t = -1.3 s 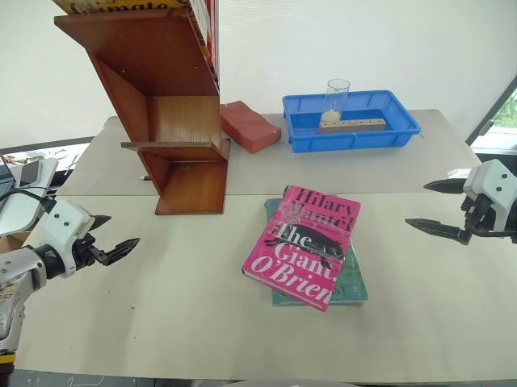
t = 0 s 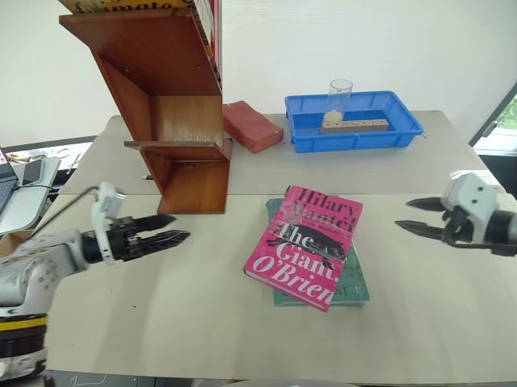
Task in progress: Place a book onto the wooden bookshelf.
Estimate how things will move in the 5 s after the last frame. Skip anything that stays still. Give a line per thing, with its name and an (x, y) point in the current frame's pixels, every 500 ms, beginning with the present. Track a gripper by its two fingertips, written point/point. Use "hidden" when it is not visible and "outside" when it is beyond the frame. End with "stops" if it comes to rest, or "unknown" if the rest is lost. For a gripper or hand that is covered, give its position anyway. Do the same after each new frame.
pink book: (304, 244) (297, 246) (288, 248) (279, 251) (292, 168) (276, 109) (208, 116) (184, 129) (174, 133) stops
left gripper: (176, 218)/(191, 234) (215, 230)/(225, 237) (238, 235)/(245, 236) (262, 239)/(265, 235) (266, 162)/(277, 173) (252, 104)/(263, 125) (202, 105)/(202, 124) (180, 118)/(180, 136) (160, 137)/(165, 159) (141, 161)/(155, 188) (122, 184)/(144, 217)
right gripper: (406, 203)/(394, 222) (371, 217)/(366, 227) (344, 220)/(341, 227) (317, 223)/(317, 227) (346, 209)/(346, 212) (363, 184)/(363, 187) (348, 155)/(348, 157) (341, 154)/(341, 156) (344, 157)/(343, 164) (355, 164)/(352, 178) (366, 170)/(362, 192)

